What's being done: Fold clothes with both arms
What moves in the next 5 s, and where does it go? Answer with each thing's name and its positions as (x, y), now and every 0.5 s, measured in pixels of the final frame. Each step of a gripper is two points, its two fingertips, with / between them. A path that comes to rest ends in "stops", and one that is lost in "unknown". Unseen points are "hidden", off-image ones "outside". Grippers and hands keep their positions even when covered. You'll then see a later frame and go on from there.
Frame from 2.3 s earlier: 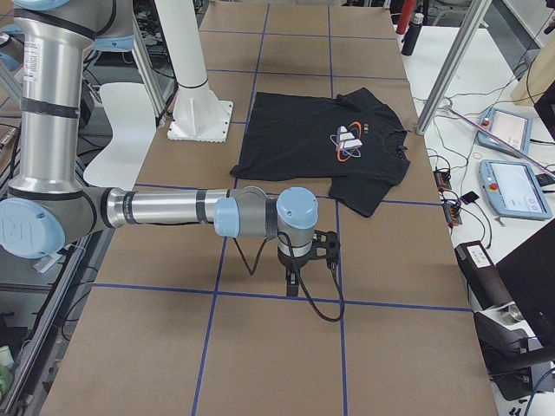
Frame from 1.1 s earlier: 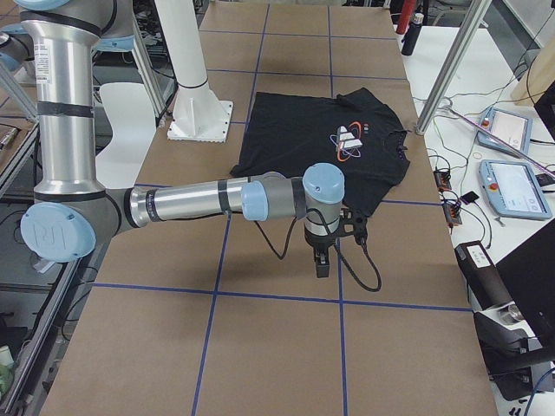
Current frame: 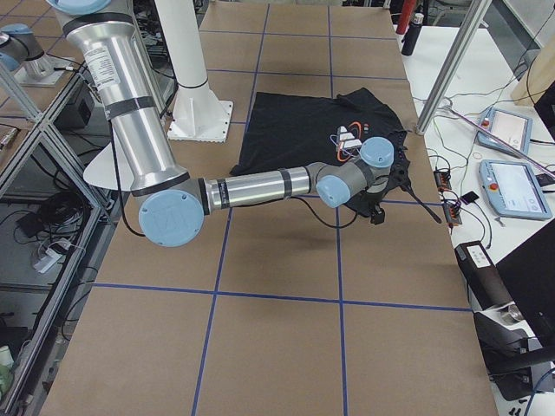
robot's left gripper: (348, 0)/(344, 6) (354, 7)/(352, 12) (355, 15)/(354, 18) stops
robot's right gripper: (362, 198)/(373, 220) (368, 189)/(375, 210) (369, 196)/(376, 215) (368, 202)/(374, 219) (365, 206)/(370, 221) (365, 210)/(368, 219) (364, 211)/(367, 219) (364, 212)/(367, 221) (366, 216)/(366, 216) (368, 202)/(368, 202) (371, 167)/(371, 167)

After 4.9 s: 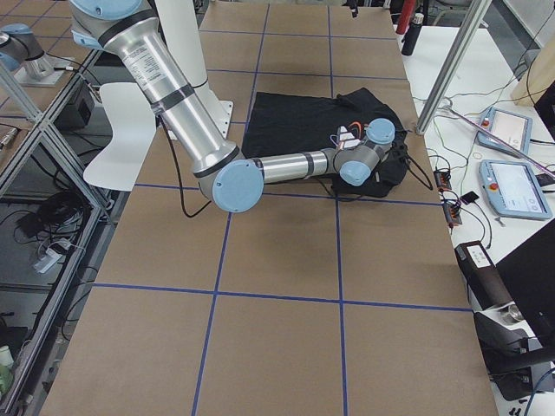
robot's left gripper: (355, 15)/(354, 18) (355, 15)/(353, 18) (355, 15)/(353, 18) (356, 15)/(355, 19) (361, 29)/(361, 33) (362, 56)/(363, 60) (364, 75)/(366, 80) (367, 81)/(368, 86) (366, 84)/(367, 89) stops
robot's right gripper: (370, 176)/(370, 176) (373, 148)/(373, 148) (375, 143)/(376, 144) (376, 139)/(380, 150) (376, 133)/(379, 151) (366, 127)/(367, 146) (363, 126)/(364, 146) (363, 127)/(364, 147) (363, 129)/(364, 149) stops

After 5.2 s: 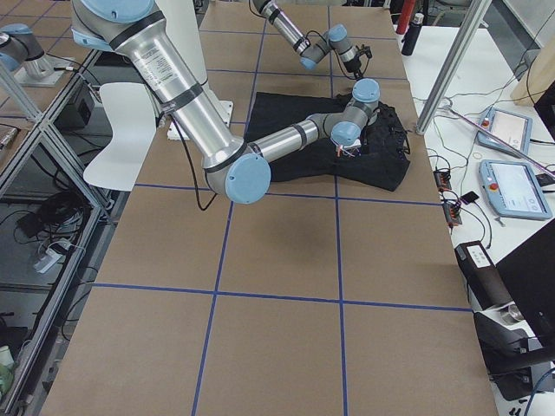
robot's left gripper: (365, 88)/(365, 92) (365, 90)/(365, 90) (367, 89)/(367, 89) (365, 86)/(365, 86) (364, 104)/(365, 104) (364, 112)/(364, 112) (362, 114)/(362, 114) (361, 112)/(363, 114) (352, 99)/(355, 100) (328, 77)/(330, 77) (309, 58)/(311, 57)
robot's right gripper: (363, 132)/(364, 152) (364, 132)/(364, 152) (364, 133)/(364, 152) (364, 133)/(364, 153) (365, 134)/(366, 154) (365, 144)/(366, 165) (365, 147)/(367, 167) (365, 145)/(366, 166) (354, 137)/(355, 159) (329, 139)/(325, 160) (291, 142)/(285, 163)

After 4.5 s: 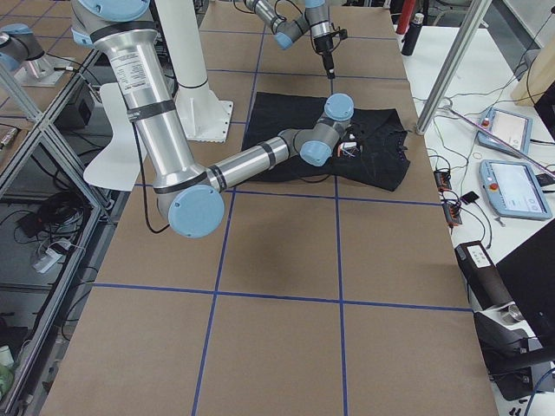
robot's left gripper: (330, 79)/(332, 79) (310, 59)/(312, 58) (307, 55)/(308, 53) stops
robot's right gripper: (332, 138)/(329, 160) (294, 142)/(288, 163) (264, 146)/(259, 165) (246, 153)/(240, 171) (239, 161)/(233, 179) (238, 163)/(232, 180) (236, 166)/(232, 179) (235, 168)/(231, 180) stops

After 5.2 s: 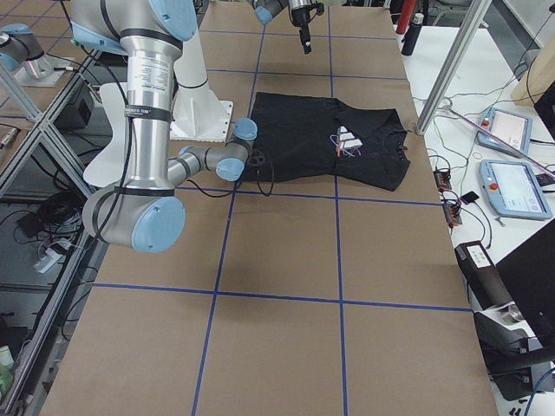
robot's left gripper: (307, 55)/(309, 53) (307, 55)/(308, 53) (307, 55)/(309, 53) (307, 55)/(309, 53) (305, 57)/(307, 56) (287, 67)/(290, 66) (266, 80)/(269, 82) (261, 87)/(264, 90) (261, 90)/(263, 94) (258, 92)/(260, 96) (257, 93)/(259, 97)
robot's right gripper: (233, 171)/(230, 178) (233, 172)/(230, 179) (232, 174)/(231, 177) (233, 171)/(233, 171) (235, 167)/(235, 168) (239, 162)/(239, 163) (245, 157)/(245, 158) (247, 152)/(247, 153) stops

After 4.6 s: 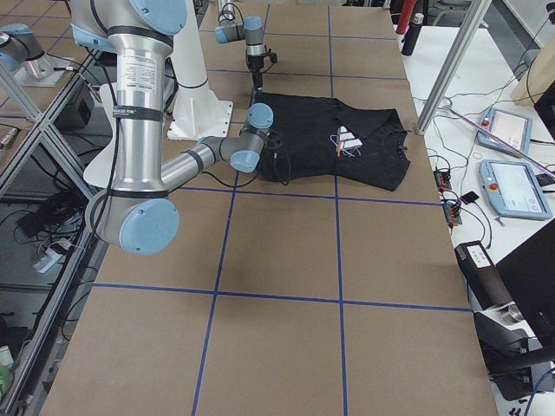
black printed T-shirt: (325, 140) (325, 140) (325, 140) (325, 140) (325, 140) (323, 140) (309, 135) (294, 131) (282, 127) (281, 127) (287, 127)
robot's left gripper: (257, 92)/(260, 96) (257, 93)/(259, 97) (257, 95)/(258, 98) (257, 97)/(258, 100) (258, 97)/(259, 99) (258, 94)/(258, 94) (251, 84)/(251, 84) (232, 73)/(232, 73) (216, 66)/(216, 66) (219, 63)/(219, 63) (250, 59)/(250, 60)
robot's right gripper: (249, 152)/(249, 152) (249, 152)/(249, 152) (249, 152)/(249, 153) (249, 152)/(249, 153) (249, 152)/(249, 153) (248, 152)/(248, 153) (239, 149)/(239, 150) (220, 152)/(220, 153) (204, 149)/(204, 150) (203, 147)/(203, 148) (229, 142)/(228, 143)

